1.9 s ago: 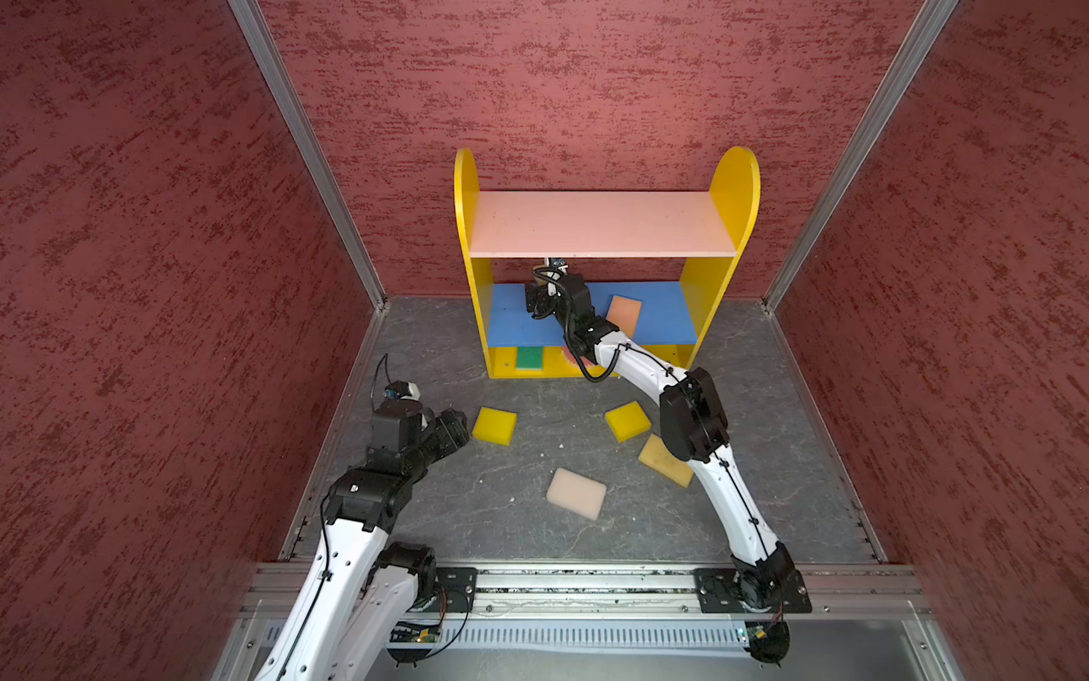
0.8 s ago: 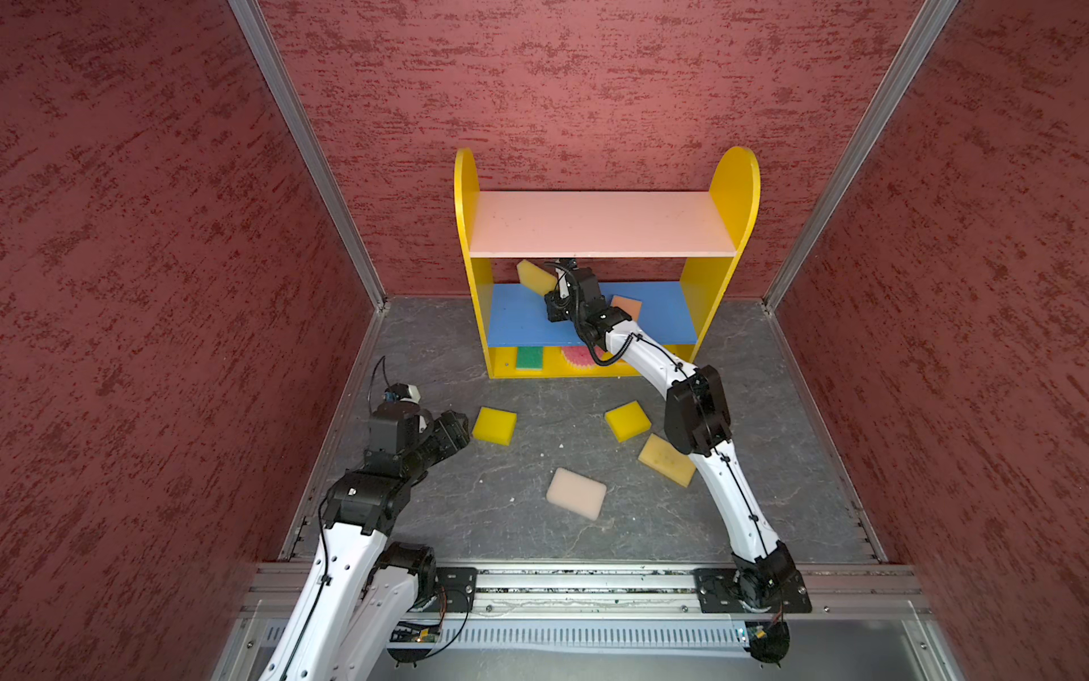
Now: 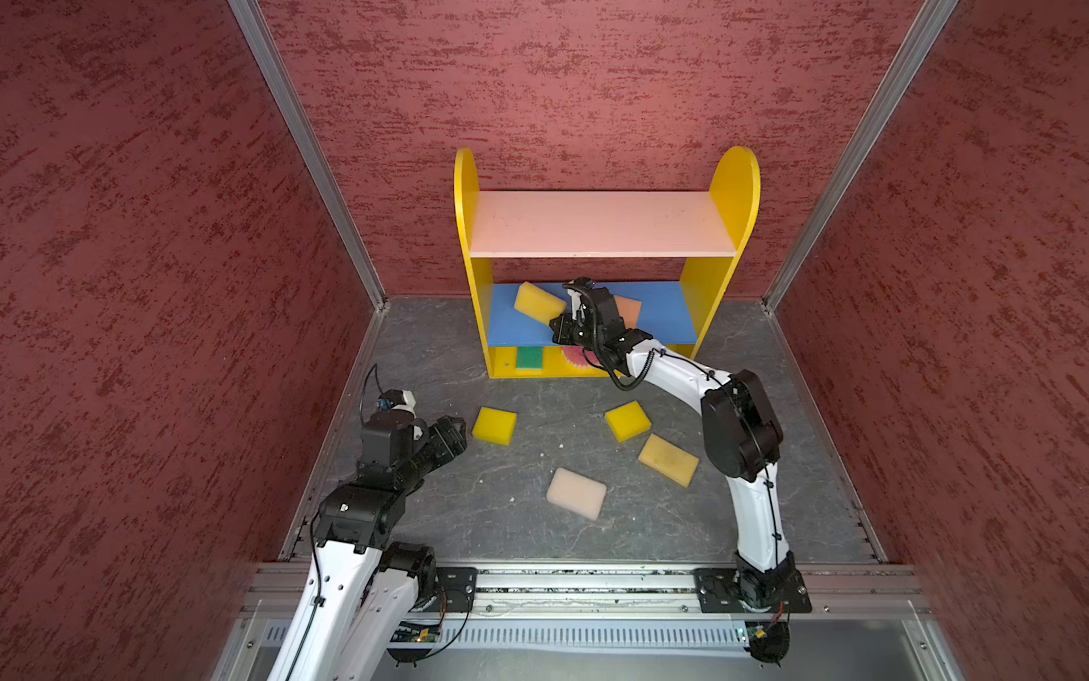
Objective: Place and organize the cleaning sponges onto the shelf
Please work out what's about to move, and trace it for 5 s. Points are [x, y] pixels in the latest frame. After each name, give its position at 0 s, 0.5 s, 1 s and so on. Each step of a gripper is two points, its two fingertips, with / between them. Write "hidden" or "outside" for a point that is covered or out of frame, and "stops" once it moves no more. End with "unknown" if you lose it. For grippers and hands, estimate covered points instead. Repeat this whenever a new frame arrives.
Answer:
tan-yellow rectangular sponge: [539, 305] [550, 301] [536, 312] [532, 317] [533, 317] [537, 319] [522, 325] stops
robot's right gripper: [554, 321]/[554, 321] [551, 323]/[553, 324] [535, 319]/[545, 330] [540, 301]/[555, 309] [540, 306]/[561, 308] [550, 320]/[550, 320] [550, 329]/[551, 330] [534, 319]/[550, 327] [511, 313]/[527, 318] [518, 323]/[521, 324] [524, 321]/[524, 321]

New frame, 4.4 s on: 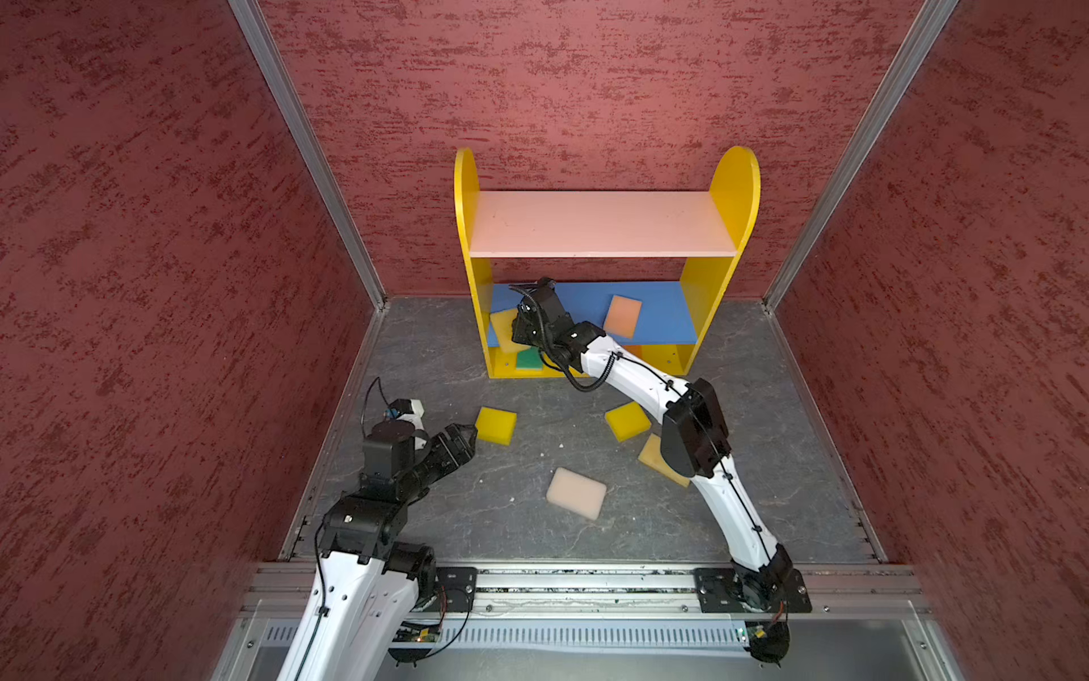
tan-yellow rectangular sponge: [509, 330] [513, 327] [518, 325] [522, 322] stops
robot's right gripper: [515, 322]/[526, 324] [522, 322]/[522, 322] [535, 315]/[535, 315] [534, 313]/[541, 316] [539, 312]/[539, 312] [538, 309]/[544, 311] [536, 309]/[548, 313] [538, 300]/[554, 304] [597, 306]/[618, 313] [637, 323]/[659, 332] [623, 319]/[631, 322]

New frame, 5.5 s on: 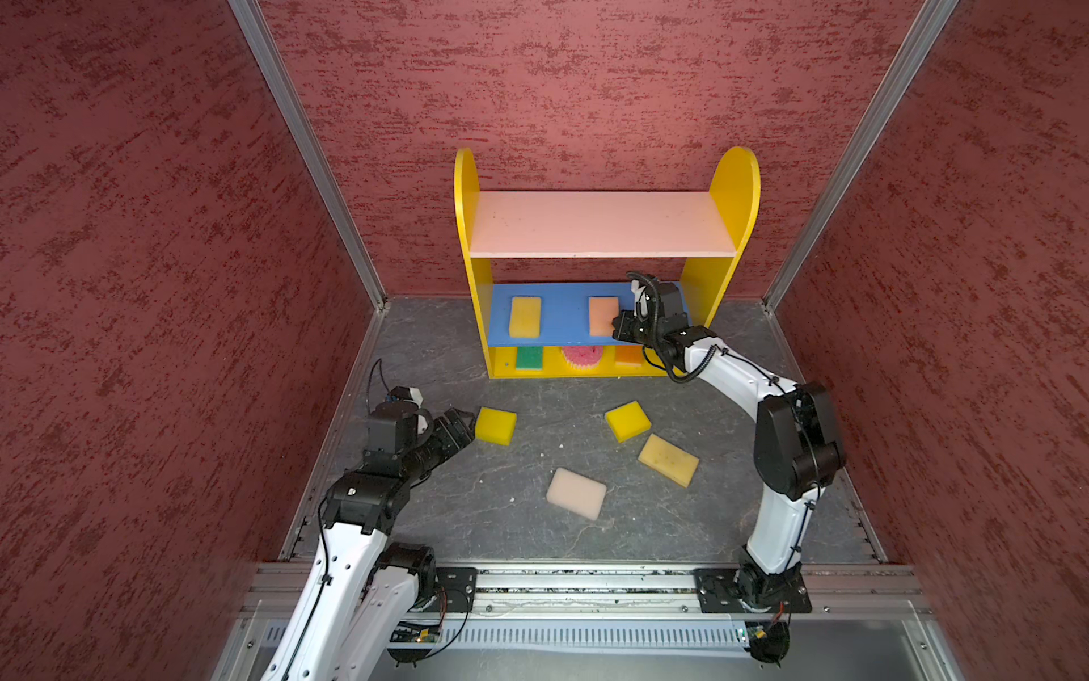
salmon-orange rectangular sponge: [604, 317] [592, 320] [586, 320] stops
robot's right gripper: [614, 321]/[614, 321] [604, 325]/[604, 325] [597, 324]/[597, 324] [594, 318]/[594, 318] [593, 317]/[593, 317] [592, 319]/[593, 319] [590, 320]/[597, 322] [591, 318]/[604, 320] [588, 341]/[607, 337] [572, 456]/[594, 441] [574, 500]/[594, 484]

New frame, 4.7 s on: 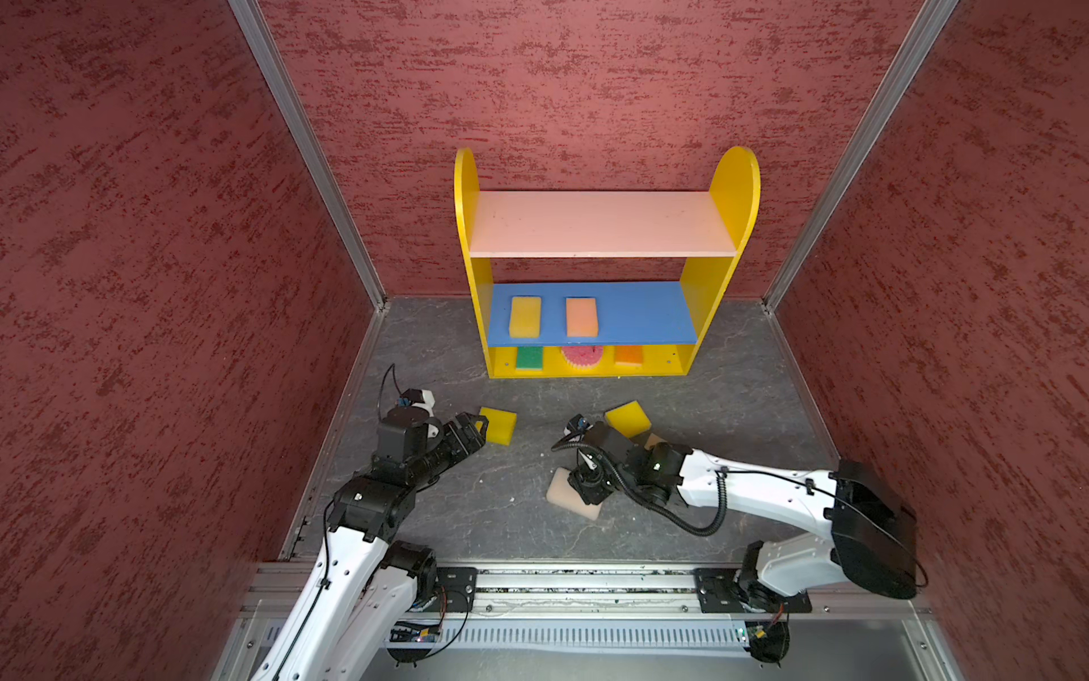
pale pink rectangular sponge: [577, 494] [576, 475] [575, 456] [627, 350] [642, 319] [637, 314] stops
robot's left gripper: [457, 440]/[487, 421] [455, 444]/[485, 424] [453, 437]/[483, 417] [445, 420]/[475, 401] [433, 416]/[465, 396] [439, 412]/[470, 392] stops
robot's right gripper: [570, 481]/[591, 465] [574, 498]/[586, 489] [589, 455]/[589, 455] [658, 352]/[658, 352] [654, 325]/[654, 325] [649, 320]/[649, 320] [646, 318]/[655, 322] [642, 316]/[658, 322] [642, 318]/[650, 321] [648, 319]/[648, 319] [648, 312]/[648, 312]

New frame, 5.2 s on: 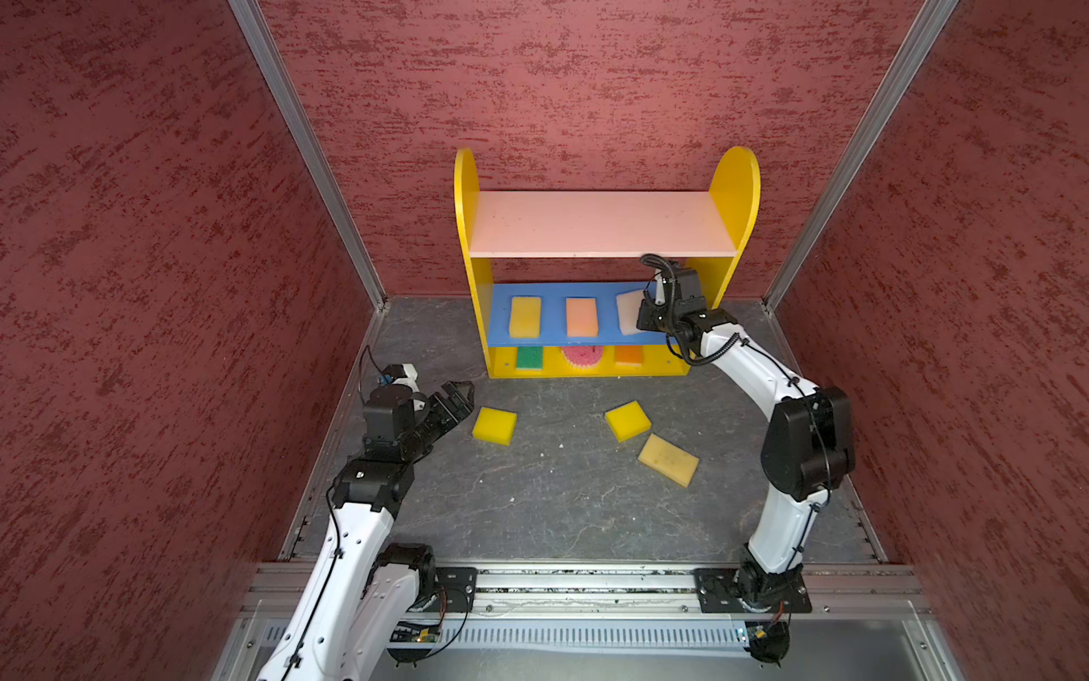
robot's left gripper: [443, 407]/[472, 385] [443, 407]/[472, 385] [445, 408]/[474, 386] [452, 407]/[482, 386] [456, 406]/[487, 386] [456, 407]/[488, 386] [458, 402]/[490, 382] [458, 406]/[488, 387] [460, 428]/[485, 410] stops
robot's right gripper: [647, 311]/[647, 311] [648, 319]/[648, 319] [649, 318]/[649, 318] [648, 317]/[648, 317] [650, 317]/[650, 317] [646, 316]/[654, 317] [647, 315]/[664, 316] [663, 348]/[679, 351] [660, 415]/[677, 420] [655, 367]/[655, 367] [641, 345]/[641, 345]

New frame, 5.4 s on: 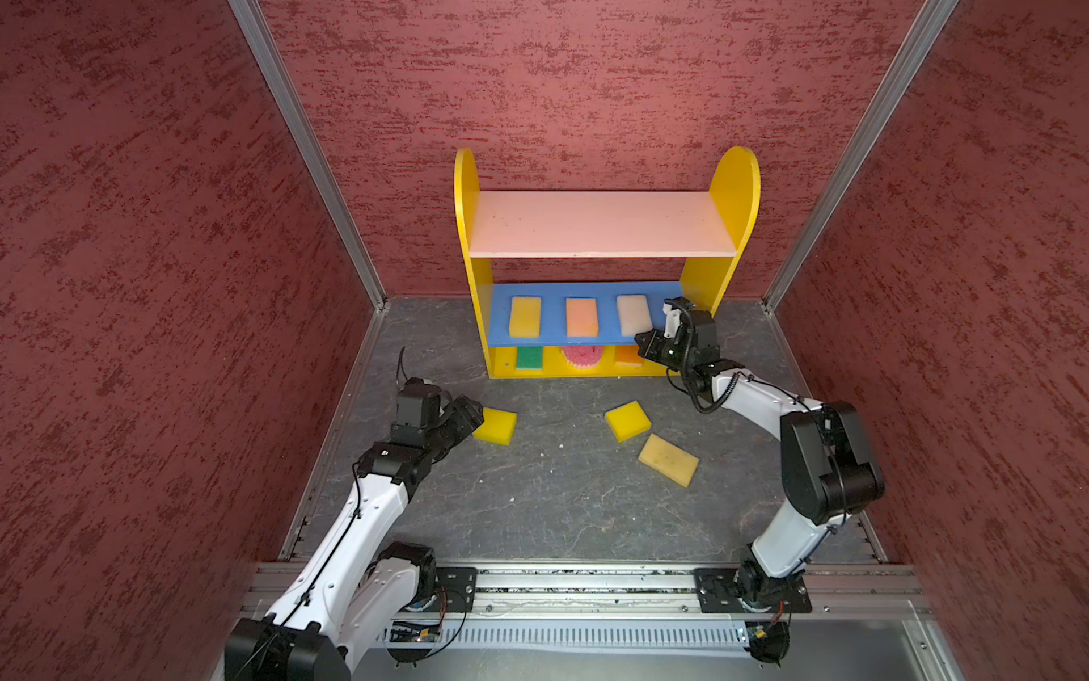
bright yellow square sponge: [495, 426] [495, 426] [495, 426] [495, 426] [499, 422] [512, 392] [532, 355] [551, 320] [553, 302] stops
robot's left gripper: [457, 426]/[481, 406] [457, 427]/[481, 406] [456, 430]/[483, 408] [467, 443]/[489, 425] [482, 433]/[485, 431] [498, 395]/[498, 395] [495, 347]/[495, 347] [527, 319]/[528, 319] [541, 293]/[542, 293] [538, 301]/[539, 301] [540, 306]/[541, 307]
robot's right gripper: [637, 336]/[637, 336] [640, 335]/[640, 335] [663, 366]/[675, 371] [671, 404]/[685, 409] [669, 407]/[682, 414] [668, 406]/[676, 411] [645, 386]/[653, 390] [635, 313]/[641, 314] [577, 306]/[594, 300] [571, 306]/[593, 297] [564, 306]/[564, 306]

